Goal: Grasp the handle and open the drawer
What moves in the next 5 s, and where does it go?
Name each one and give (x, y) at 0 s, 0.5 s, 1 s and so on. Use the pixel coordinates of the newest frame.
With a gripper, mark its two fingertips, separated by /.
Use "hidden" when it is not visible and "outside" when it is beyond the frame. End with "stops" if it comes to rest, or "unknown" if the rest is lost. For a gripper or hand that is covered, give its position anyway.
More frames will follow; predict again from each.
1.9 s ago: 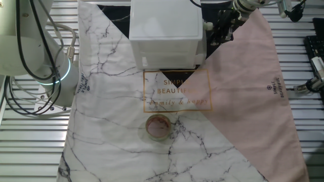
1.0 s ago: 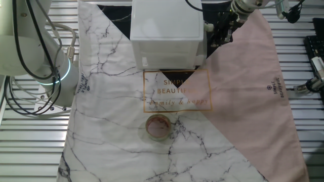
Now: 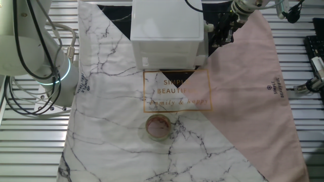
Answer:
white plastic drawer with black knob: (177, 44) (178, 44) (180, 44) (180, 44) (181, 44) (182, 44) (183, 44) (184, 44) stops
gripper: (214, 41)/(214, 46) (215, 41)/(216, 45) (216, 41)/(216, 45) (217, 41)/(217, 45) (218, 41)/(218, 45) (218, 41)/(219, 45) (219, 41)/(219, 45) (220, 41)/(220, 45) stops

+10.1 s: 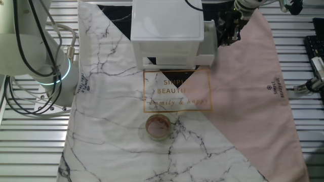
white plastic drawer with black knob: (186, 44) (186, 44) (188, 44) (190, 44) (193, 44) (196, 44) (200, 44) (204, 44) (205, 44) stops
gripper: (222, 41)/(223, 45) (222, 41)/(223, 45) (225, 41)/(225, 45) (226, 41)/(227, 45) (229, 41)/(230, 45) (233, 41)/(234, 45) (236, 42)/(237, 46) (239, 42)/(240, 46) (241, 42)/(242, 46) stops

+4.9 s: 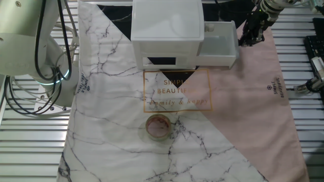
gripper: (242, 42)/(243, 46) (242, 42)/(243, 46) (242, 42)/(243, 46) (241, 40)/(243, 48) (242, 36)/(244, 48) (239, 28)/(242, 41) (231, 24)/(232, 34) (225, 23)/(227, 31) (222, 22)/(223, 30) stops

